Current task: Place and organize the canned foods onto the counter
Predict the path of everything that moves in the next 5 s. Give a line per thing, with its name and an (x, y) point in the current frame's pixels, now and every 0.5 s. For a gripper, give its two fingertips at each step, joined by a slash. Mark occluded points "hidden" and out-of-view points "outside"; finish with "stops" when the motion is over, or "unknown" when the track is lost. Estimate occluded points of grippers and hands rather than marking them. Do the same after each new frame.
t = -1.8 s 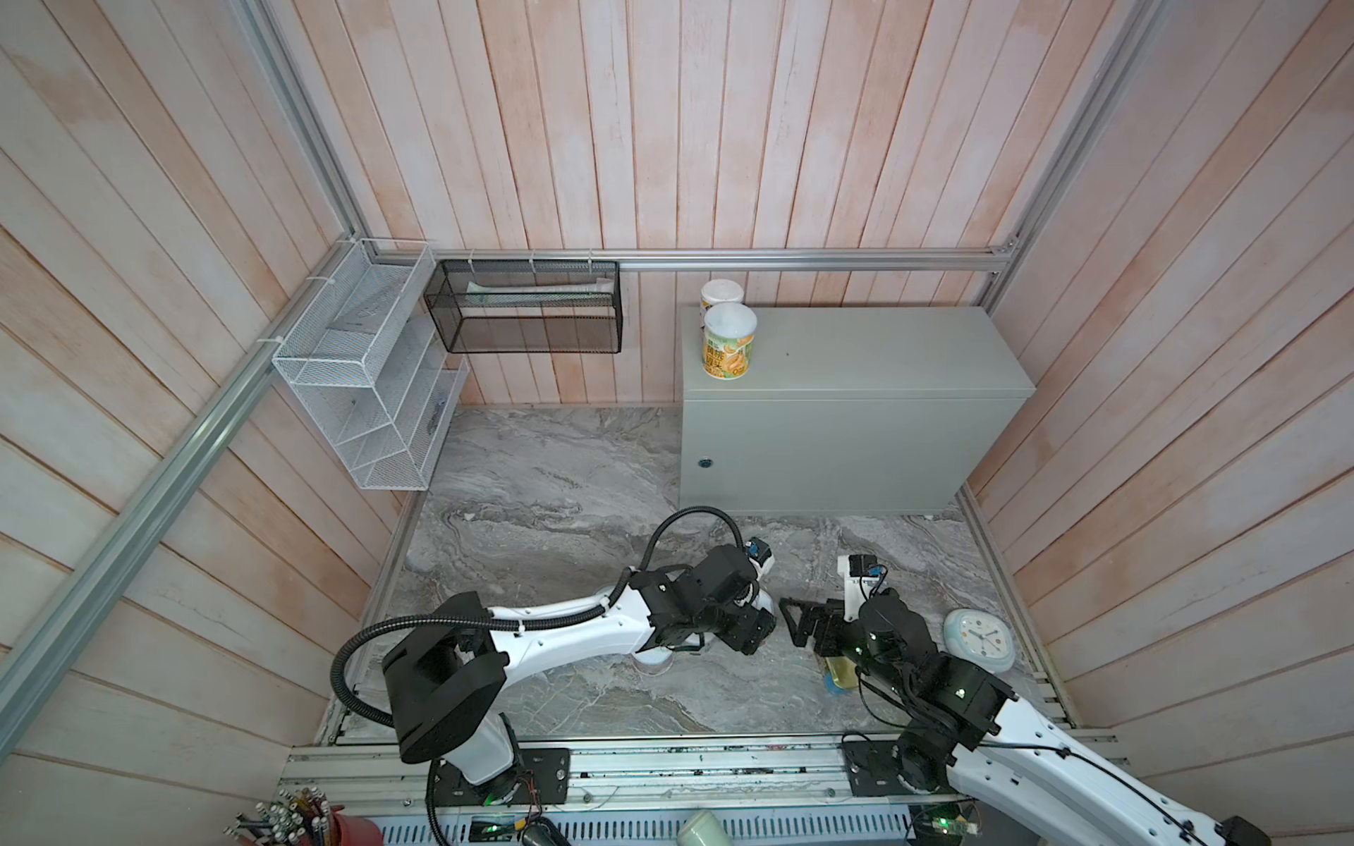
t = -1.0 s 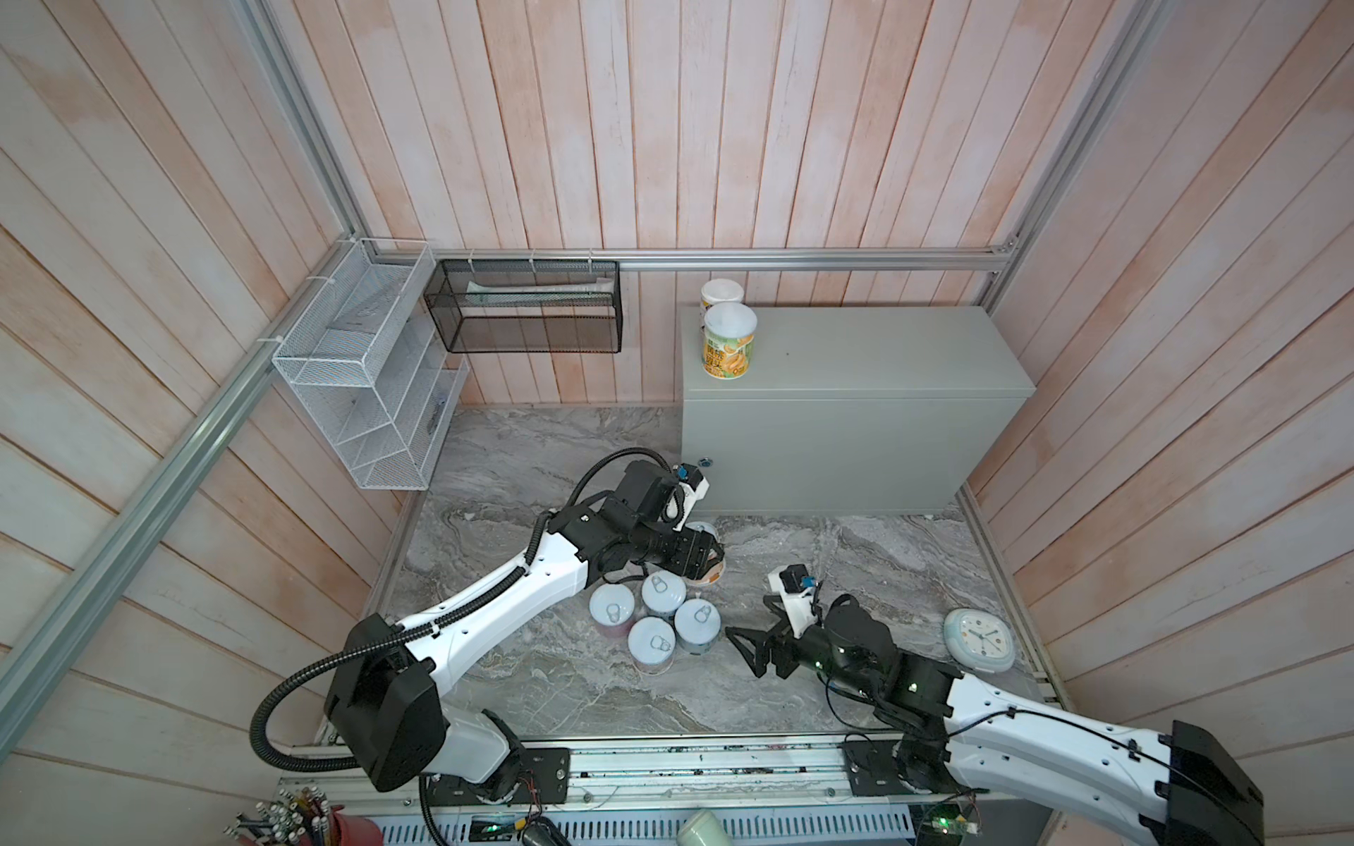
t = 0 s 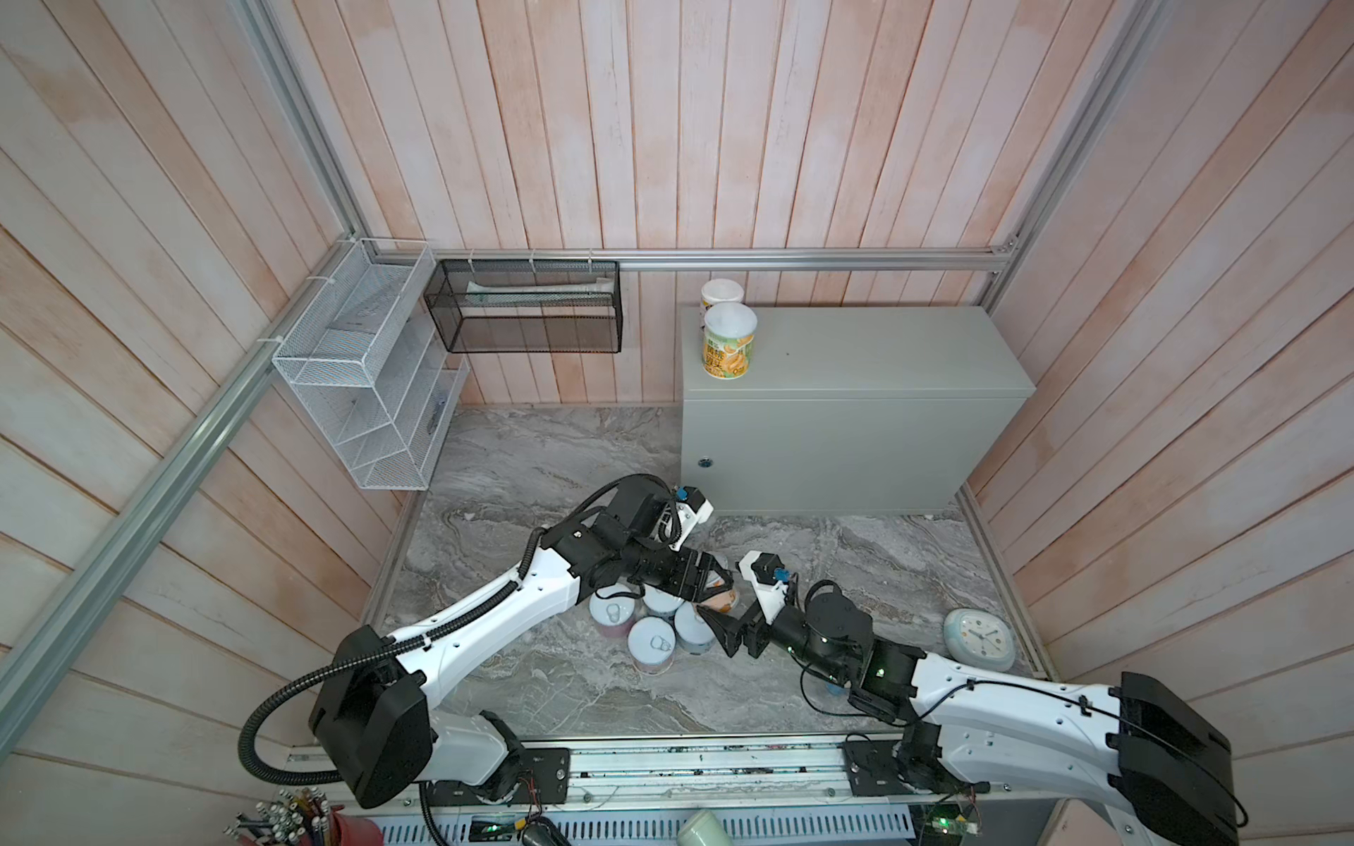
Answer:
orange-labelled can: (715, 592) (720, 590) (726, 588) (730, 585) (734, 580) (744, 563) (768, 496) (812, 393) (812, 333) (796, 311) (782, 317)
robot's left gripper: (699, 574)/(730, 586) (701, 577)/(733, 587) (708, 577)/(739, 587) (706, 576)/(743, 587) (693, 568)/(734, 579) (635, 549)/(681, 556) (621, 553)/(667, 567) stops
robot's right gripper: (699, 606)/(733, 567) (696, 601)/(726, 566) (696, 596)/(721, 566) (700, 595)/(726, 567) (709, 589)/(739, 566) (720, 578)/(751, 557) (740, 506)/(776, 487) (779, 402)/(822, 390) (787, 326)/(829, 317) (772, 311)/(810, 302) (759, 312)/(795, 304)

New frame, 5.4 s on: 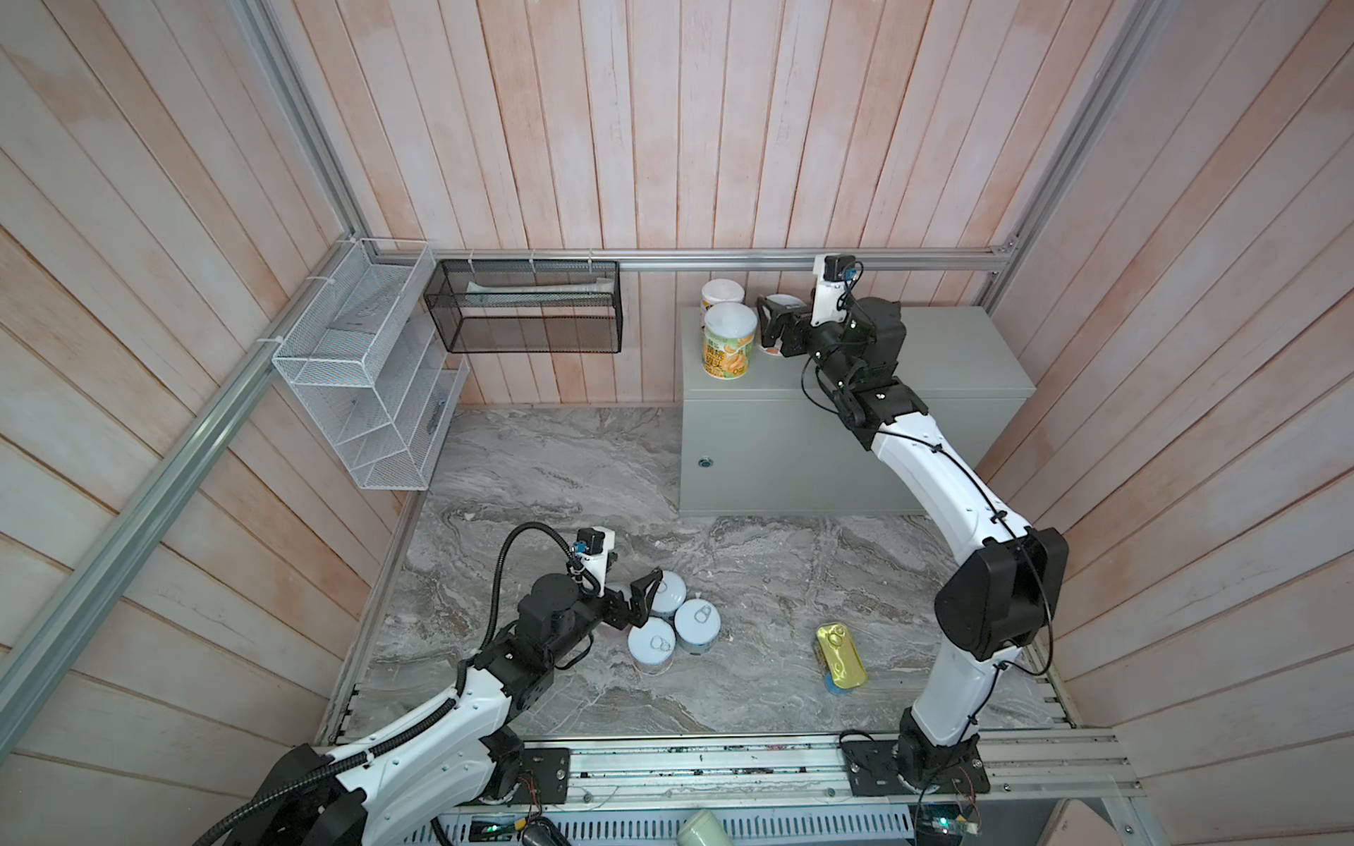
robot's left gripper: (615, 556)/(660, 574) (615, 556)/(660, 574) (611, 555)/(657, 572) (608, 542)/(657, 553) (601, 567)/(652, 572) (596, 567)/(647, 571) (589, 587)/(640, 588) (585, 604)/(636, 605) (584, 597)/(634, 597) stops
robot's right gripper: (759, 301)/(808, 291) (806, 312)/(862, 308) (786, 416)/(837, 410) (746, 463)/(792, 464) (741, 462)/(784, 462) (735, 458)/(776, 459) (732, 468)/(771, 467) (727, 455)/(765, 453) stops

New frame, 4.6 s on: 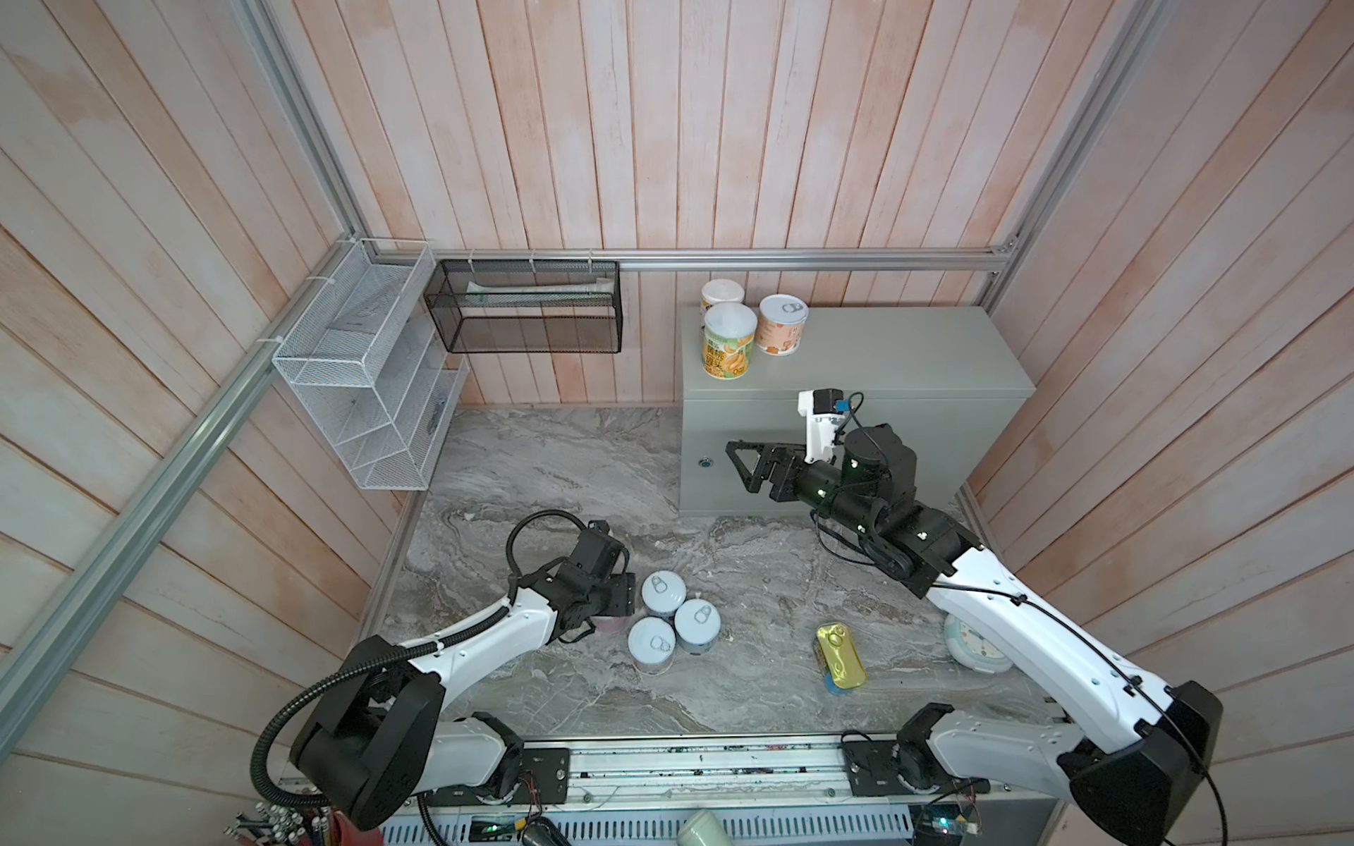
pink-labelled can: (611, 605) (613, 605) (613, 602) (616, 596) (622, 584) (635, 556) (649, 552) (662, 554) (669, 554) (673, 558) (686, 548)
robot's left gripper: (593, 590)/(632, 591) (587, 591)/(634, 592) (594, 587)/(633, 587) (598, 581)/(636, 583) (604, 566)/(642, 569) (617, 528)/(656, 532) (637, 525)/(676, 528) (650, 529)/(687, 532) (655, 534)/(692, 535) (659, 533)/(696, 533) (668, 529)/(688, 528)
robot's right gripper: (729, 450)/(767, 448) (732, 450)/(769, 448) (719, 458)/(755, 458) (724, 467)/(760, 465) (727, 507)/(762, 501) (713, 552)/(745, 528) (693, 586)/(722, 546) (674, 575)/(702, 538) (661, 570)/(689, 535) (656, 564)/(681, 533) (665, 548)/(693, 522)

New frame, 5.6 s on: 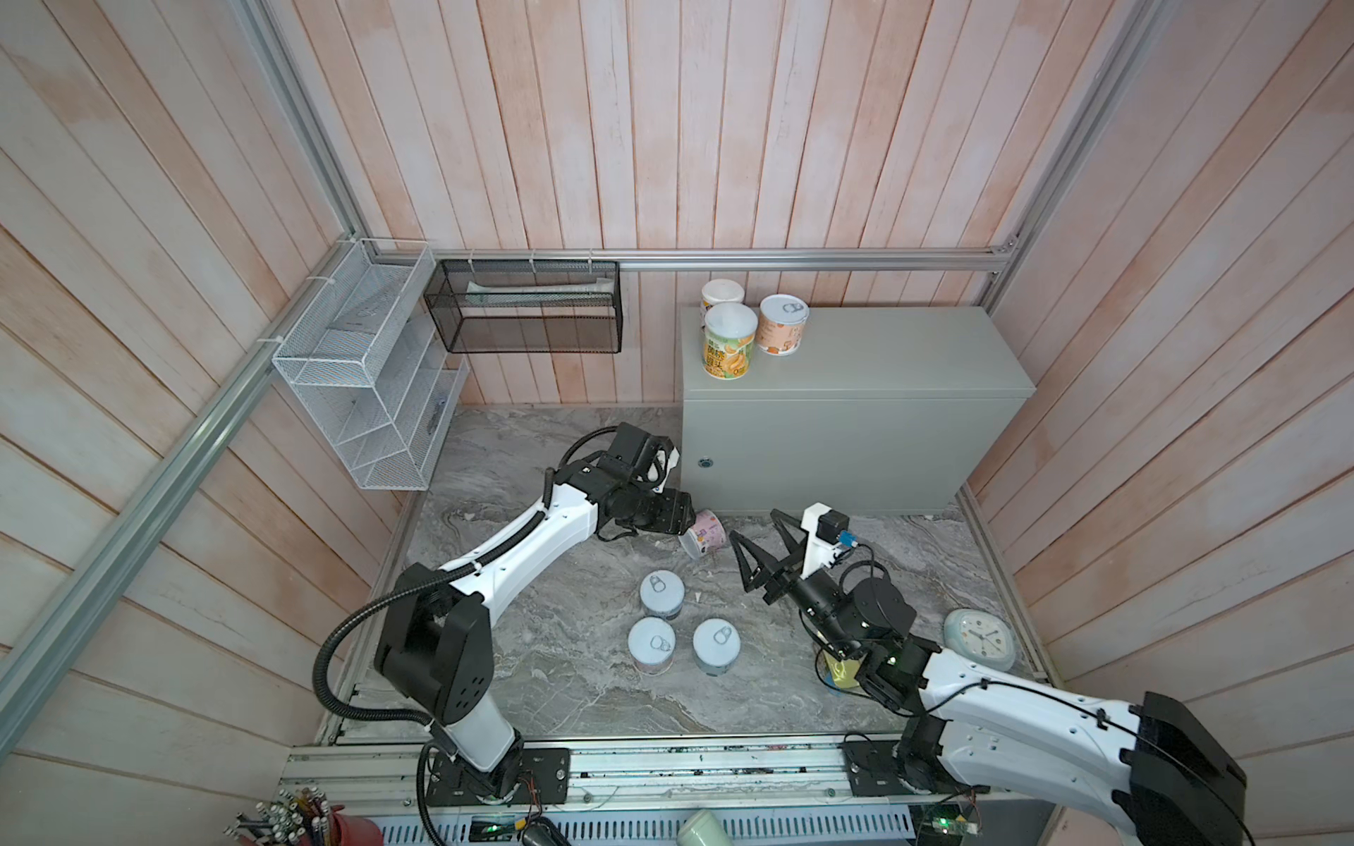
robot's left gripper: (661, 517)/(695, 521) (680, 519)/(713, 533) (679, 515)/(718, 524) (684, 521)/(724, 515) (678, 530)/(717, 524) (653, 542)/(691, 532) (617, 517)/(664, 508) (589, 454)/(637, 459) (542, 461)/(589, 465) (537, 441)/(580, 447) (534, 474)/(572, 478)
robot's right gripper: (733, 535)/(768, 514) (771, 552)/(807, 535) (778, 563)/(815, 548) (790, 566)/(826, 550) (810, 577)/(846, 560) (809, 584)/(845, 567) (795, 588)/(830, 571) (783, 583)/(818, 566) (767, 585)/(804, 569) stops

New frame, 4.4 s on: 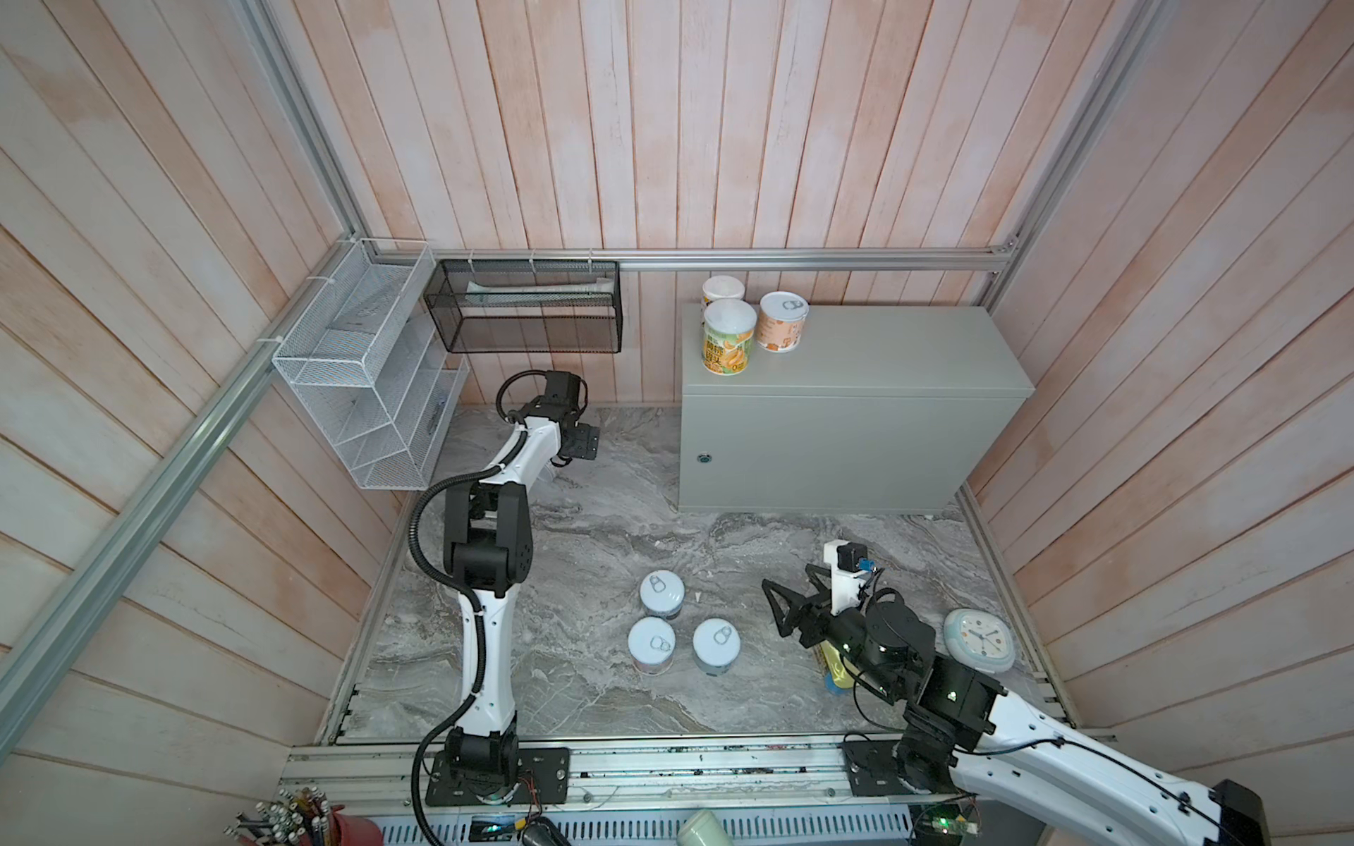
pink-labelled can: hidden hidden hidden (565, 474) (565, 474) (570, 485) hidden hidden hidden (616, 539) (616, 541)
robot's left gripper: (543, 441)/(587, 447) (532, 469)/(572, 473) (539, 471)/(579, 472) (542, 448)/(583, 445) (551, 460)/(584, 456) (555, 468)/(587, 462) (573, 492)/(607, 489) (586, 517)/(621, 516) (582, 525)/(631, 518) (587, 512)/(632, 503) (601, 518)/(636, 514)

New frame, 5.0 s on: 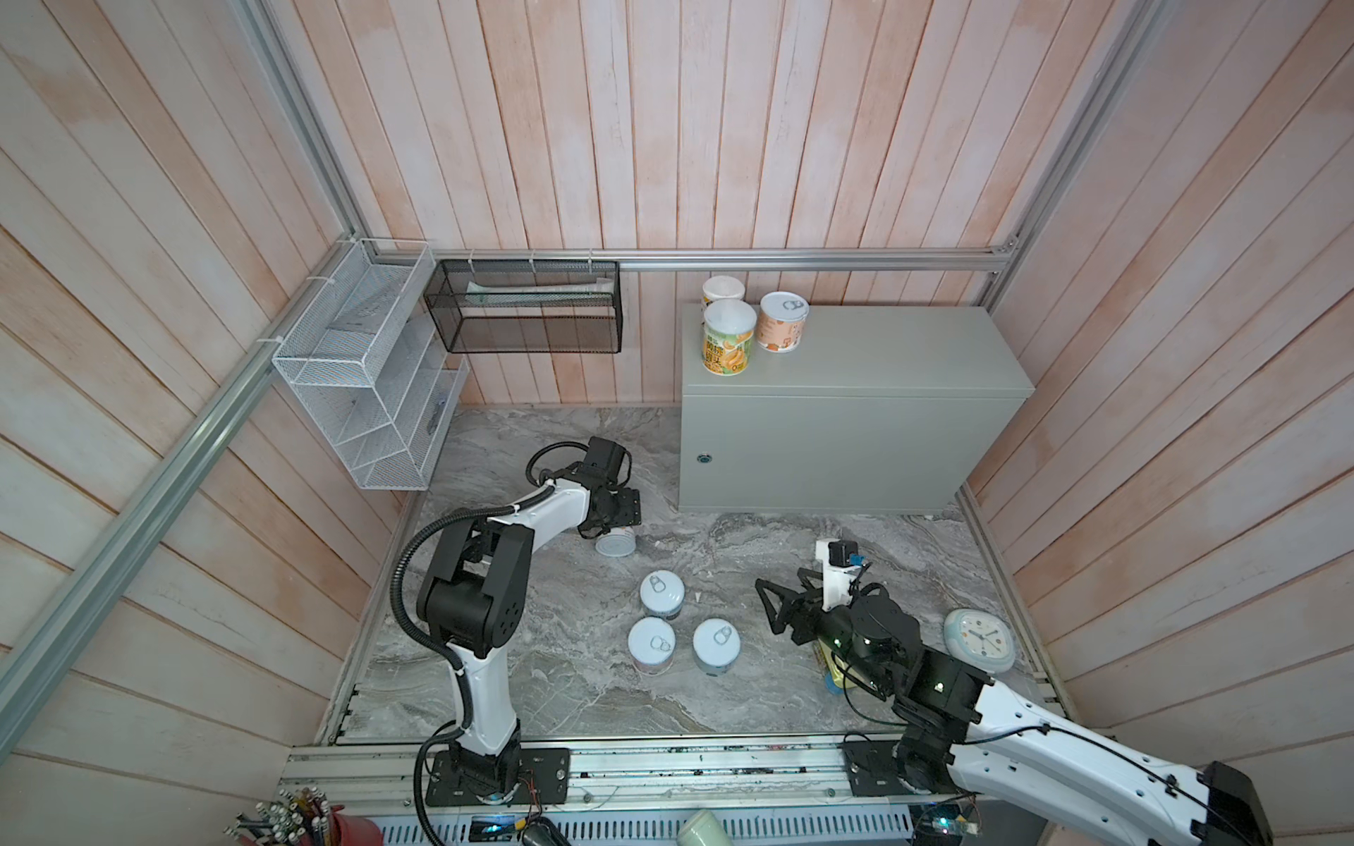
pink-labelled can: (616, 541) (611, 548) (611, 553) (618, 545) (650, 505) hidden (755, 396) (793, 368) (812, 362) (806, 357) (802, 357)
robot's left gripper: (601, 518)/(636, 514) (595, 526)/(632, 523) (595, 532)/(633, 530) (594, 536)/(631, 534) (635, 465)/(675, 467) (688, 412)/(735, 423) (734, 364)/(783, 383) (770, 332)/(818, 357) (797, 320)/(840, 345) (787, 313)/(835, 336) (779, 309)/(837, 335)

